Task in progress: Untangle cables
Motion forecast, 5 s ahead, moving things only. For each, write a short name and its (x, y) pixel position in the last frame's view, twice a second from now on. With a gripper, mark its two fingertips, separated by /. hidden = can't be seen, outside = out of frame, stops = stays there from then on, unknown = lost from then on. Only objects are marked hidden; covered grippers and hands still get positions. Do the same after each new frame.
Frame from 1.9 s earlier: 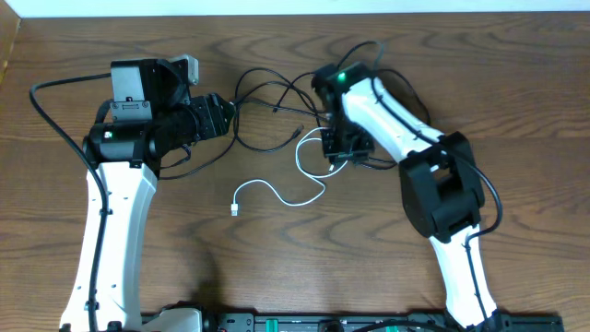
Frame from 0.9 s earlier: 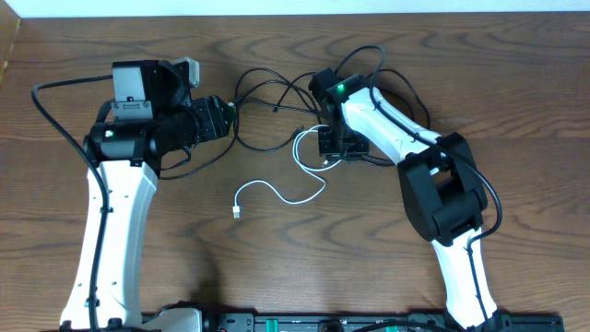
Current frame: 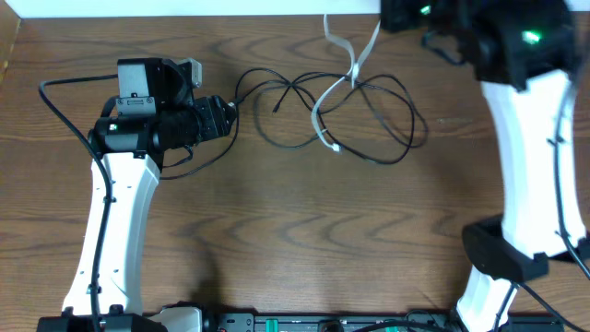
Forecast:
white cable: (341, 78) (398, 32) (406, 28) (480, 39) (554, 50) (581, 50) (570, 77) hidden (570, 77) stops
long black cable: (302, 120) (313, 132) stops
robot's right gripper: outside outside outside outside outside outside (567, 27)/outside (446, 36)/(486, 40) (373, 105)/(401, 100) (353, 124)/(377, 118) (353, 132)/(371, 129)

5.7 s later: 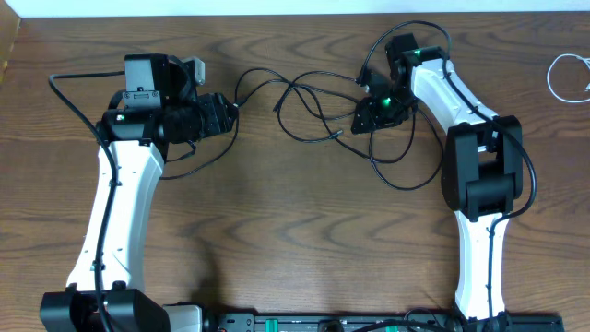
long black cable: (313, 132) (313, 132) (313, 132) (314, 132) (315, 132) (315, 123) (315, 98) (335, 89) (360, 97) stops
robot's left gripper: (213, 119)/(235, 112) (213, 119)/(235, 112) (213, 119)/(235, 112) (213, 119)/(235, 112) (213, 119)/(235, 112) (213, 119)/(235, 112) (213, 119)/(235, 112) (212, 120)/(239, 111) (269, 114)/(298, 118) (316, 107)/(344, 120) (341, 109)/(367, 128)
robot's right gripper: (354, 131)/(368, 128) (354, 130)/(368, 127) (354, 130)/(368, 127) (354, 130)/(367, 127) (354, 130)/(367, 127) (363, 120)/(363, 120) (386, 1)/(386, 1) outside outside outside outside

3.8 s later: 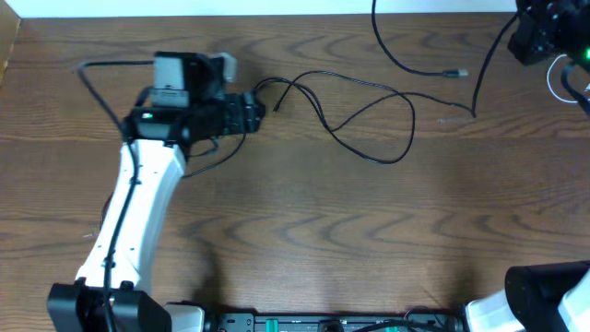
long black cable: (360, 97) (360, 97) (360, 97) (360, 97) (338, 90) (317, 84) (300, 79) (302, 82) (303, 86) (305, 90) (307, 96)
short black cable: (336, 109) (336, 109) (336, 109) (336, 109) (322, 131) (308, 154) (296, 170) (290, 160) (285, 151) (281, 146) (281, 146)
robot's left gripper: (240, 113)/(269, 110) (294, 113)/(322, 122) (343, 109)/(369, 128) (343, 112)/(345, 113) (323, 63)/(325, 64) outside outside outside outside outside outside
robot's right gripper: outside outside outside outside outside outside (420, 11)/(420, 11) (421, 28)/(421, 28) (449, 36)/(498, 38) (401, 29)/(424, 5) (357, 22)/outside

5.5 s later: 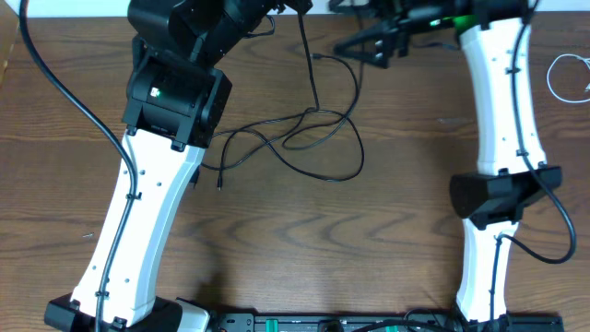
long black cable: (309, 101) (306, 109) (304, 111) (321, 108) (407, 93) (493, 78) (499, 84) (502, 88) stops
short black cable: (281, 146) (281, 146) (281, 146) (294, 143) (357, 132) (419, 120) (428, 119) (433, 118) stops
robot's left gripper: outside outside outside outside (198, 9)/outside (215, 40)/(260, 35) (328, 94)/(362, 103) (387, 135)/(416, 148) (413, 138)/(440, 151) (418, 145)/(444, 160) (414, 149)/(439, 166)
robot's right gripper: (332, 51)/(326, 13) (287, 80)/(277, 47) (262, 66)/(262, 66) (311, 12)/(311, 12) outside outside outside outside outside outside outside

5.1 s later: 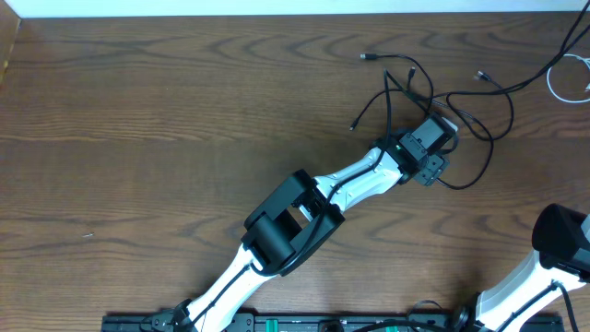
long black cable: (502, 89) (501, 90) (501, 88) (501, 93) (509, 101) (526, 97) (521, 104) (523, 104) (526, 108) (529, 114) (529, 119)
short black cable: (433, 118) (423, 116) (390, 109) (337, 100) (299, 96) (296, 96) (309, 96) (309, 96) (307, 95) stops
robot's left gripper: (413, 148)/(437, 165) (396, 145)/(418, 161) (327, 126)/(350, 131) (270, 113)/(271, 113) (207, 119)/(209, 119) (219, 122)/(220, 122) (237, 123)/(238, 123) (238, 125)/(240, 125) (240, 89)/(242, 88) (240, 88)/(242, 88) (245, 89)/(246, 89)
robot's right gripper: outside outside outside outside outside outside outside (588, 55)/outside outside outside outside/(581, 71)

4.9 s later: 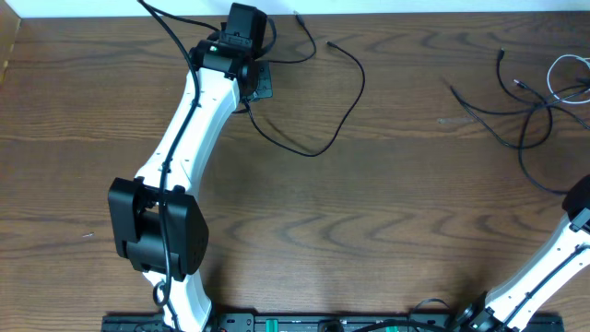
long black cable: (529, 118) (526, 123) (520, 144) (518, 149) (520, 151) (521, 151) (521, 151) (529, 150) (544, 148) (576, 148) (573, 143)
short black cable: (303, 93) (303, 93) (303, 93) (286, 90) (275, 93) stops
robot's left gripper: (245, 89)/(246, 89) (245, 89)/(246, 89) (245, 88)/(247, 88) (224, 80)/(226, 80) (209, 80)/(210, 80) (218, 81)/(220, 81) stops
robot's right gripper: outside/(584, 74) outside outside (504, 59)/(542, 74) (447, 75)/(493, 83) (424, 114)/(454, 117) (427, 135)/(442, 137) (430, 134)/(437, 136) (492, 111)/(492, 111) outside (565, 87)/outside

